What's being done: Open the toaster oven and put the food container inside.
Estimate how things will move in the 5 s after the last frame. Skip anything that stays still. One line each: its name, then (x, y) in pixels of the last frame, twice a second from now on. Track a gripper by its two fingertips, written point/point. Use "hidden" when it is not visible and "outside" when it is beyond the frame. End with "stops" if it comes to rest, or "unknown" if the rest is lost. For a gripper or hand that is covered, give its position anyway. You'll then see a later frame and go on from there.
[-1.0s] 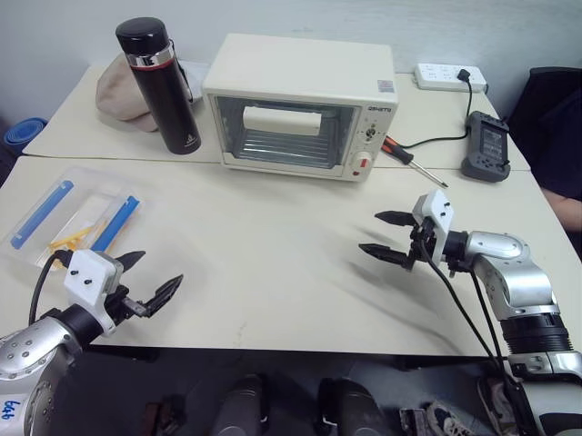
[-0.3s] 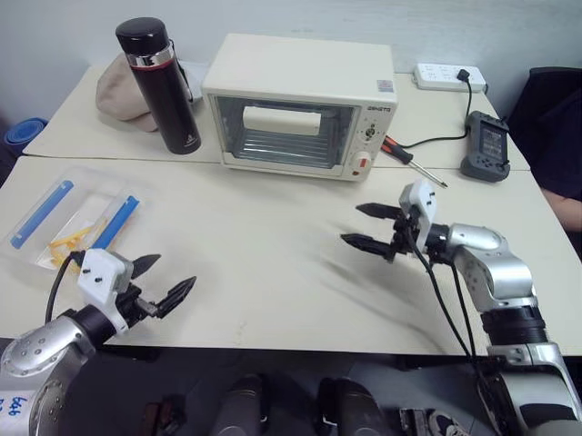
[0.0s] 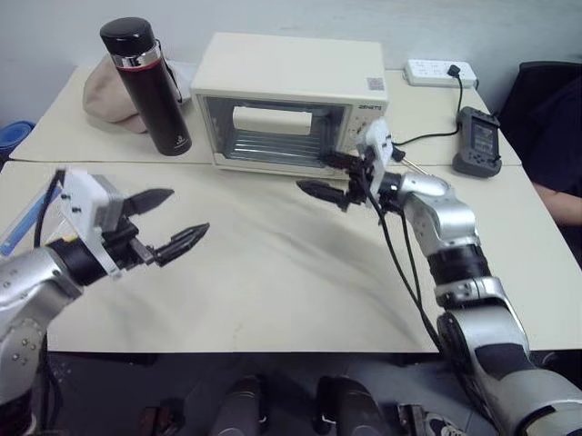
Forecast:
glass toaster oven door with white handle: (271, 134) (264, 150) (258, 170) (256, 179) (256, 200) (259, 200) (266, 200) (260, 200) (256, 202) (256, 202) (265, 201)
clear food container with blue clips and fries: (62, 227) (56, 231) (50, 233) (46, 237) (46, 237) (50, 234) (62, 228) (51, 233) (47, 235) (55, 209) (204, 182)
left gripper: (174, 191)/(209, 223) (177, 151)/(211, 187) (187, 116)/(219, 154) (227, 142)/(232, 146) (216, 201)/(220, 204) (133, 251)/(154, 261) (16, 285)/(22, 292) (23, 264)/(16, 278) (29, 266)/(26, 272) (26, 249)/(25, 253) (157, 183)/(158, 187)
right gripper: (317, 155)/(296, 183) (302, 159)/(284, 188) (289, 183)/(276, 214) (292, 201)/(279, 233) (354, 210)/(344, 252) (328, 181)/(324, 222) (298, 162)/(299, 207) (299, 176)/(300, 220) (310, 178)/(307, 223) (336, 182)/(332, 225) (367, 187)/(357, 228)

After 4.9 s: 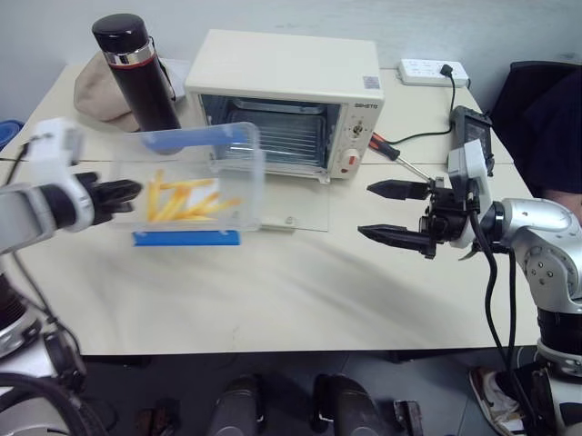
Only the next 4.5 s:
glass toaster oven door with white handle: (266, 201) (263, 201) (265, 201) (261, 201) (258, 201) (255, 202) (253, 202) (252, 202) (250, 199) (247, 190)
clear food container with blue clips and fries: (189, 183) (264, 177) (268, 179) (268, 177) (264, 161) (261, 145) (257, 133) (254, 128) stops
left gripper: (141, 184)/(142, 189) (222, 176)/(224, 181) (206, 166)/(208, 169) (197, 168)/(203, 174) (211, 164)/(216, 169) (225, 161)/(228, 165) (235, 150)/(237, 154) (200, 169)/(211, 196) (146, 187)/(165, 230) (125, 180)/(145, 222)
right gripper: (366, 187)/(357, 228) (371, 186)/(355, 226) (353, 208)/(343, 236) (327, 229)/(325, 242) (309, 205)/(306, 215) (290, 182)/(288, 187) (282, 156)/(280, 160) (305, 207)/(303, 211) (305, 236)/(304, 240) (299, 211)/(298, 214)

